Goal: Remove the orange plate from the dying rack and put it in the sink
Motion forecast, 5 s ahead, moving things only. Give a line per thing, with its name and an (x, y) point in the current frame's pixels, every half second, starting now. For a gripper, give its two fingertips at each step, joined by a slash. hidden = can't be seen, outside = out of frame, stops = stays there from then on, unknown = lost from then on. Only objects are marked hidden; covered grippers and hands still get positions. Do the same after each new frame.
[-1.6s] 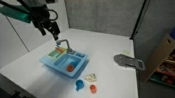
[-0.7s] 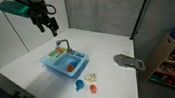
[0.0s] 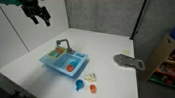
gripper: (49, 19)/(38, 17) (51, 22)/(41, 21) (56, 27)/(47, 27) (57, 33)/(48, 33) (57, 35)/(48, 34) (57, 34)/(48, 34) (56, 31)/(47, 31) (59, 32)/(50, 33) (63, 35)/(54, 36) stops

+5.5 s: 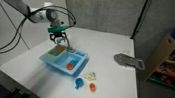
orange plate: (59, 49) (59, 47) (59, 45) (59, 45) (59, 45) (59, 43) (57, 39) (56, 36) (54, 33) (54, 30) (54, 29)
light blue toy sink: (65, 59) (64, 58) (64, 56) (64, 56) (63, 56) (60, 58) stops
yellow-green drying rack: (57, 51) (57, 50) (56, 48) (56, 48) (56, 48) (54, 47) stops
gripper: (65, 38)/(56, 40) (64, 41)/(55, 42) (63, 41)/(54, 43) (61, 43)/(56, 44) (60, 43)/(59, 43) (60, 42)/(60, 42) (59, 36)/(59, 36) (58, 33)/(57, 34) (56, 30)/(55, 30) (56, 27)/(55, 27) (56, 27)/(56, 27)

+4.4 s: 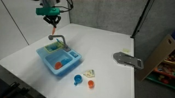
orange plate: (54, 30) (54, 29) (54, 28) (55, 24) (60, 24) (64, 30) (63, 34) (63, 38) (65, 40) (69, 45) (66, 51)
gripper: (56, 28)/(55, 28) (56, 27)/(56, 27) (56, 27)/(55, 27) (57, 20)/(56, 20) (62, 21)/(61, 21) (66, 26)/(65, 26) (67, 34)/(66, 34) (66, 35)/(65, 35) (69, 36)/(69, 36) (72, 42)/(72, 42) (69, 48)/(68, 48)

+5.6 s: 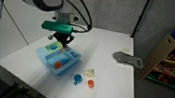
orange plate: (61, 51) (62, 52) (62, 54) (63, 55) (64, 56) (65, 58) (66, 60) (65, 61) stops
gripper: (65, 48)/(64, 48) (65, 49)/(64, 49) (65, 50)/(65, 50) (66, 50)/(66, 50) (67, 53)/(67, 53) (68, 56)/(68, 56) (70, 57)/(69, 57) (72, 58)/(69, 57) (76, 58)/(67, 55) (78, 54)/(69, 50) (80, 49)/(70, 46)

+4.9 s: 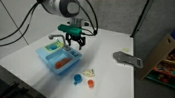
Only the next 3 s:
gripper: (80, 50)/(70, 47) (77, 48)/(67, 45) (74, 47)/(63, 44) (67, 46)/(55, 43) (61, 41)/(47, 38) (55, 31)/(40, 28) (52, 24)/(37, 20)

